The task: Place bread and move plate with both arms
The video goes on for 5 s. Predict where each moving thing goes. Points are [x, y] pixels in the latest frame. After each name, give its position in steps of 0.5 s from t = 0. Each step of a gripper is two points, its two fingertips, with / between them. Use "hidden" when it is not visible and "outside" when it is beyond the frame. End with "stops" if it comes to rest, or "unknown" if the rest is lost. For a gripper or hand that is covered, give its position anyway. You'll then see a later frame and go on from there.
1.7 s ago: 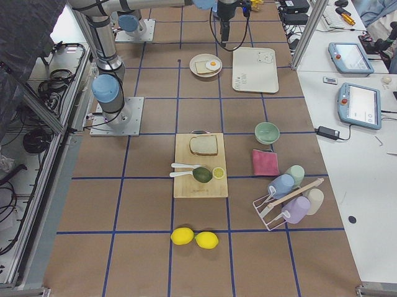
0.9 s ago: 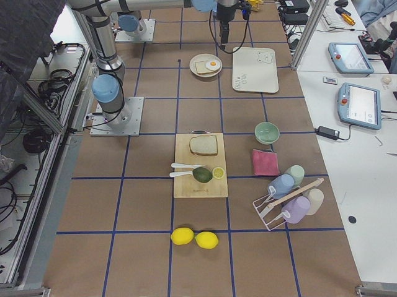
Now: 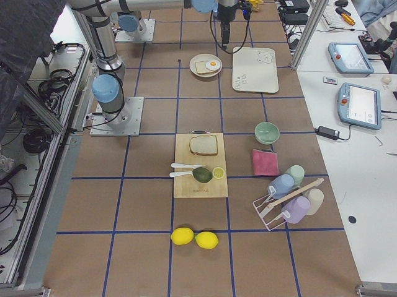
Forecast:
robot's right gripper: [223, 38]/[224, 50] [222, 48]/[222, 60] [222, 84]/[223, 94] [216, 117]/[218, 128] [210, 127]/[212, 137] [209, 128]/[211, 138] [209, 128]/[211, 138] [208, 131]/[210, 140] [206, 136]/[208, 142] [205, 138]/[205, 141] [204, 139]/[205, 140]

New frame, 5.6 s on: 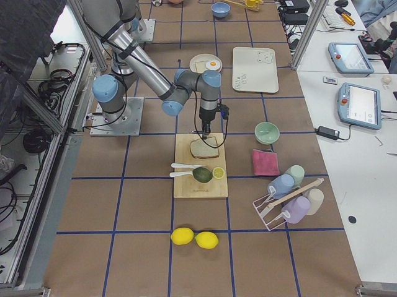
bread slice with brown crust: [205, 148] [206, 143] [207, 136] [208, 122] [209, 102] [209, 80] [210, 59] [211, 60] stops
robot's right gripper: [204, 139]/[204, 140] [206, 137]/[206, 137] [207, 127]/[207, 128] [209, 112]/[209, 112] [214, 89]/[214, 89] [206, 58]/[206, 58] [208, 49]/[208, 49] [211, 52]/[211, 52] [209, 51]/[210, 53] [216, 44]/[217, 52] [222, 36]/[224, 48]

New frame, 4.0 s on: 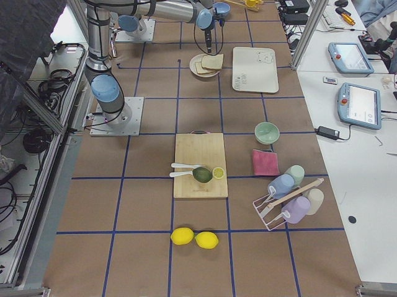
bread slice with brown crust: [212, 62] [212, 62] [212, 62] [212, 62] [212, 62] [212, 62] [212, 62] [212, 62] [212, 62] [220, 58] [238, 49]
round cream plate: [205, 66] [205, 66] [205, 66] [205, 66] [205, 66] [205, 66] [205, 66] [205, 66] [206, 65] [215, 61] [232, 53]
bread slice with fried egg: [205, 67] [205, 67] [205, 67] [205, 67] [205, 67] [205, 67] [205, 67] [206, 67] [207, 67] [215, 63] [232, 54]
robot's left gripper: outside outside outside/[209, 1] [211, 2]/[213, 9] [215, 23]/[216, 29] [213, 41]/[213, 45] [208, 50]/[208, 54] [207, 54]/[207, 56] [206, 56]/[206, 56] [212, 51]/[212, 51] [228, 41]/[228, 41]
robot's right gripper: [210, 50]/[210, 53] [217, 43]/[218, 52] [223, 36]/[224, 47] [225, 31]/[226, 44] [224, 34]/[226, 45] [225, 35]/[228, 47] [226, 36]/[229, 47] stops

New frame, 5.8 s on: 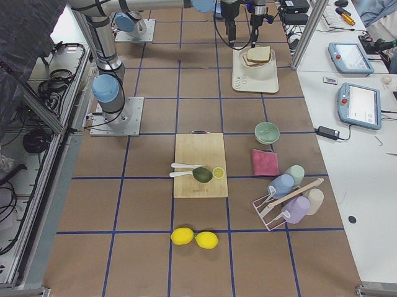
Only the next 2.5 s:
bread slice with brown crust: [259, 54] [259, 61] [258, 64] stops
round cream plate: [255, 59] [256, 64] stops
bread slice with fried egg: [254, 59] [255, 65] stops
robot's left gripper: [253, 47]/[253, 47] [254, 53]/[254, 53] [253, 48]/[254, 50] [249, 24]/[251, 28] outside/[242, 3] outside

